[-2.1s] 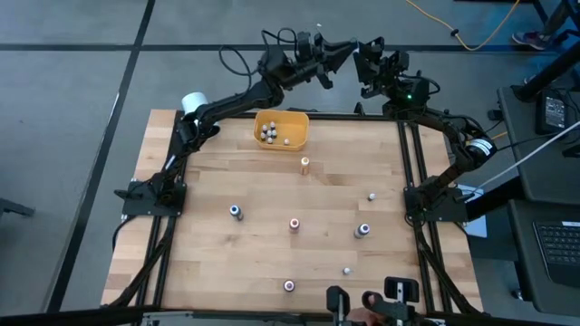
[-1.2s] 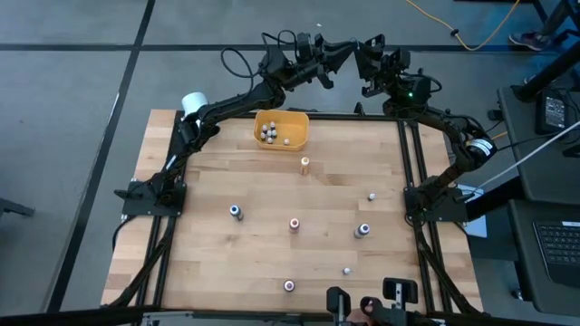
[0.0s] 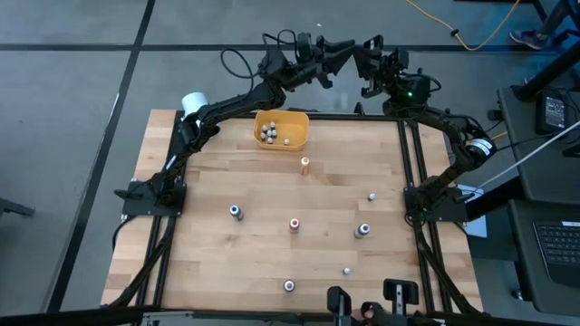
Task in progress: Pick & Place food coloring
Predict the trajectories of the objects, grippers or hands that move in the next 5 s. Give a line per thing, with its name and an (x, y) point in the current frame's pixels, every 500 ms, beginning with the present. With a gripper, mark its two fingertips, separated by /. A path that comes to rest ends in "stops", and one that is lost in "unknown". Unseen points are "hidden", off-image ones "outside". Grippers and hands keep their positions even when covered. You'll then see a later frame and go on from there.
robot's left gripper: (354, 41)/(355, 47) (354, 54)/(353, 58) (327, 51)/(327, 56) (316, 54)/(317, 60) (315, 62)/(316, 68) (315, 63)/(316, 68) (316, 63)/(317, 69) (318, 66)/(318, 72) stops
robot's right gripper: (354, 49)/(354, 47) (345, 72)/(344, 70) (336, 104)/(335, 104) (355, 157)/(355, 153) (371, 196)/(367, 188) (370, 202)/(364, 194) (368, 203)/(362, 196) (368, 203)/(362, 195) (368, 200)/(362, 193) (368, 198)/(363, 190) (369, 195)/(366, 191)

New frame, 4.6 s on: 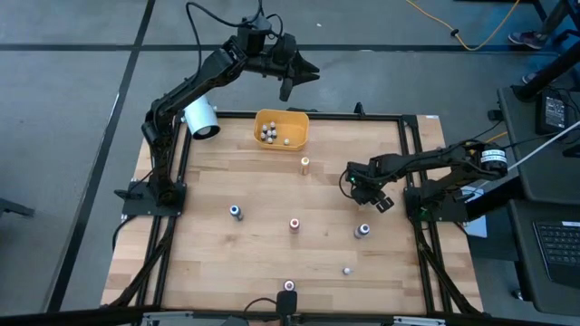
robot's left gripper: (319, 71)/(319, 76) (319, 71)/(318, 77) (318, 71)/(318, 77) (316, 91)/(316, 99) (323, 98)/(321, 112) (323, 101)/(323, 113) (325, 102)/(326, 112) (325, 104)/(325, 109) (324, 104)/(324, 107) (316, 96)/(316, 100) (295, 93)/(296, 96)
robot's right gripper: (369, 198)/(363, 190) (369, 195)/(367, 192) (354, 185)/(352, 182) (334, 148)/(334, 144) (326, 112)/(327, 107) (324, 110)/(325, 105) (323, 111)/(324, 106) (322, 110)/(323, 104) (322, 108)/(323, 101) (327, 106)/(328, 99) (348, 99)/(351, 91)

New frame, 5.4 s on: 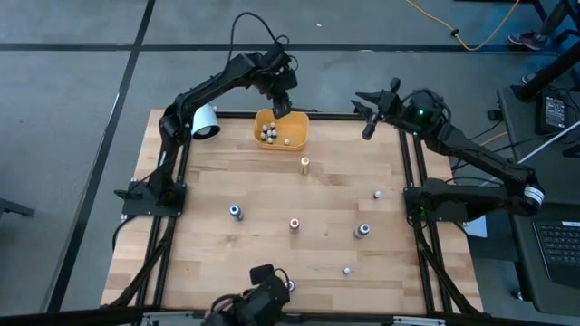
robot's left gripper: (288, 100)/(289, 103) (285, 115)/(285, 118) (281, 117)/(282, 120) (281, 125)/(282, 127) (280, 124)/(280, 126) (281, 126)/(281, 130) (280, 118)/(282, 125) (280, 104)/(283, 112) (284, 116)/(287, 124) stops
robot's right gripper: (351, 100)/(355, 94) (350, 104)/(353, 97) (352, 104)/(355, 96) (352, 104)/(355, 96) (352, 104)/(355, 96) (352, 104)/(355, 96) (351, 110)/(353, 103) (368, 144)/(369, 137) (381, 170)/(385, 160) (396, 154)/(404, 150) (387, 154)/(391, 152)

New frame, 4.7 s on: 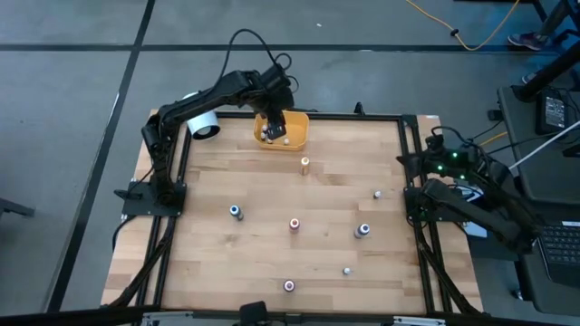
robot's right gripper: (396, 158)/(403, 155) (380, 151)/(384, 147) (367, 179)/(373, 175) (375, 204)/(383, 200) (376, 214)/(385, 209) (376, 211)/(384, 205) (375, 201)/(383, 197) (374, 200)/(382, 196) (371, 199)/(382, 194) stops

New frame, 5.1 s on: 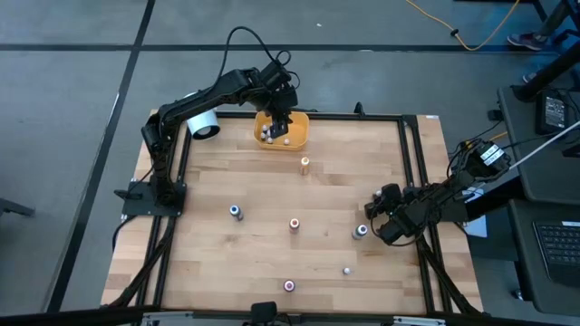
small dark white-capped bottle: (377, 195) (374, 196) (384, 175) (373, 164) (357, 154) (337, 146) (317, 138) (309, 134) (308, 133) (308, 133) hidden
robot's left gripper: (291, 114)/(292, 122) (291, 113)/(292, 121) (291, 114)/(292, 122) (299, 123)/(298, 131) (308, 120)/(305, 129) (309, 125)/(306, 134) (307, 128)/(304, 137) (311, 131)/(309, 139) (311, 133)/(310, 136) (311, 133)/(311, 136) (308, 125)/(307, 128)
robot's right gripper: (373, 195)/(378, 193) (370, 196)/(374, 194) (378, 174)/(382, 173) (370, 165)/(373, 162) (342, 160)/(343, 156) (315, 150)/(315, 145) (306, 142)/(306, 138) (306, 141)/(306, 137) (305, 140)/(305, 135) (305, 139)/(305, 133) (309, 135)/(309, 124)

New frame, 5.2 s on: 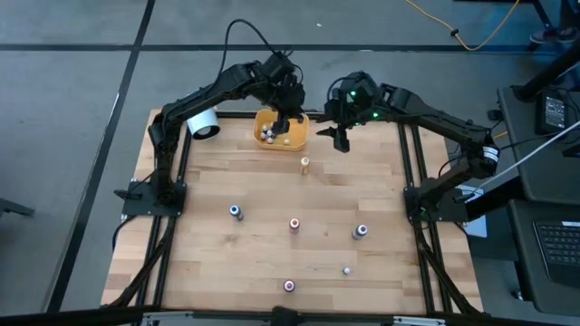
robot's left gripper: (304, 115)/(303, 118) (292, 116)/(292, 118) (290, 126)/(290, 128) (288, 124)/(288, 126) (284, 128)/(285, 130) (286, 126)/(286, 128) (285, 131)/(286, 133) stops
robot's right gripper: (317, 133)/(317, 122) (334, 123)/(336, 113) stops

